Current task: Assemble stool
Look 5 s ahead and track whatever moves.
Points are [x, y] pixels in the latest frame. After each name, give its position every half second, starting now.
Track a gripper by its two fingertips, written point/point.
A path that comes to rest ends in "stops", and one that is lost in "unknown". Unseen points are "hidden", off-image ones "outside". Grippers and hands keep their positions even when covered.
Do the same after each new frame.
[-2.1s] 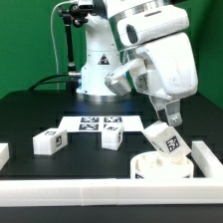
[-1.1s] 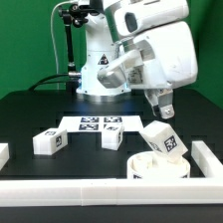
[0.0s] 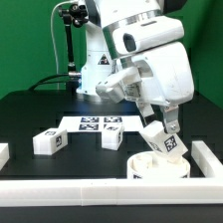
white tagged stool leg: [164, 142] [165, 142] [171, 142] [185, 141] [193, 140] [196, 139] [195, 139] [195, 138] [194, 137] [191, 137] [189, 137]
round white stool seat: [159, 169] [160, 169] [166, 169] [176, 169] [178, 169] [178, 168] [177, 167] [176, 166] [175, 162] [173, 162] [172, 164]
robot gripper: [170, 133]/[152, 126] [169, 134]/[156, 130] [174, 133]/[165, 129] [190, 132]/[181, 127] [202, 132]/[192, 127] [207, 133]/[200, 126] [203, 134]/[205, 125] [200, 135]/[209, 123] [195, 135]/[211, 122] [188, 133]/[215, 117] [185, 124]/[217, 106]

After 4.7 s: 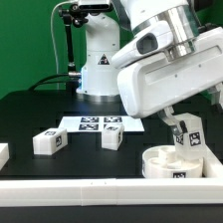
white tagged stool leg: [189, 137] [189, 137] [189, 137] [189, 137] [189, 137] [189, 137] [189, 137] [189, 137] [190, 137] [193, 137] [196, 137]
robot gripper: [184, 132]/[217, 113] [186, 118]/[216, 101] [195, 115]/[210, 105] [197, 113]/[212, 103] [194, 112]/[219, 99] [190, 112]/[221, 98] [197, 110]/[221, 94] [201, 110]/[221, 92] [193, 114]/[221, 97] [183, 119]/[221, 102] [185, 122]/[221, 104]

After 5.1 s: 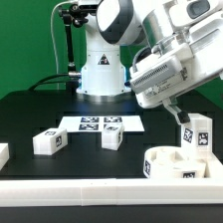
white tagged stool leg: [197, 137] [192, 137] stops
robot gripper: [186, 123]/[221, 104] [172, 132]/[217, 111] [176, 130]/[220, 107] [166, 93]/[214, 68] [169, 93]/[210, 64] [199, 78]/[214, 71] [219, 67]/[218, 75] [200, 70]/[220, 72] [187, 79]/[221, 75] [184, 89]/[221, 82] [184, 99]/[221, 88]

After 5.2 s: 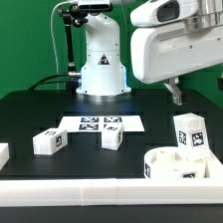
white tagged stool leg: [192, 137] [192, 137] [192, 137] [192, 137] [192, 137] [192, 138] [192, 138] [192, 139] [193, 141] [193, 143] [194, 143]
robot gripper: [184, 103]/[221, 91] [181, 117]/[218, 104] [179, 125]/[217, 112] [175, 135]/[214, 122] [180, 137]/[210, 127] [182, 136]/[207, 129] [180, 135]/[205, 130] [178, 135]/[203, 132] [179, 136]/[200, 135] [180, 136]/[199, 137] [181, 126]/[209, 124]

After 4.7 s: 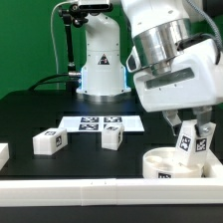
white tagged stool leg: [194, 144] [194, 143] [194, 144] [195, 144] [195, 144] [193, 144] [191, 145] [189, 145] stops
robot gripper: [180, 135]/[201, 137] [182, 120]/[215, 116] [182, 121]/[221, 115] [184, 123]/[221, 113] [191, 124]/[221, 113] [200, 123]/[219, 114] [209, 121]/[212, 117] [217, 119]/[205, 119] [214, 110]/[205, 109] [203, 118]/[192, 110] [207, 124]/[192, 114]

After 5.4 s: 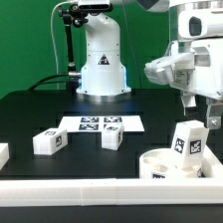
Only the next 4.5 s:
white tagged stool leg: [189, 145] [189, 145] [189, 145] [189, 145] [190, 144] [190, 143] [192, 143] [194, 143] stops
round white stool seat: [171, 167] [171, 167] [171, 167] [170, 166] [169, 164] [169, 164] [171, 164] [173, 164] [175, 165] [177, 168]
robot gripper: [211, 129]/[191, 117] [208, 133]/[189, 120] [201, 138]/[186, 126] [192, 141]/[185, 131] [190, 140]/[189, 131] [188, 140]/[193, 131] [185, 140]/[198, 131] [183, 140]/[204, 131] [181, 139]/[207, 133] [180, 138]/[207, 137]

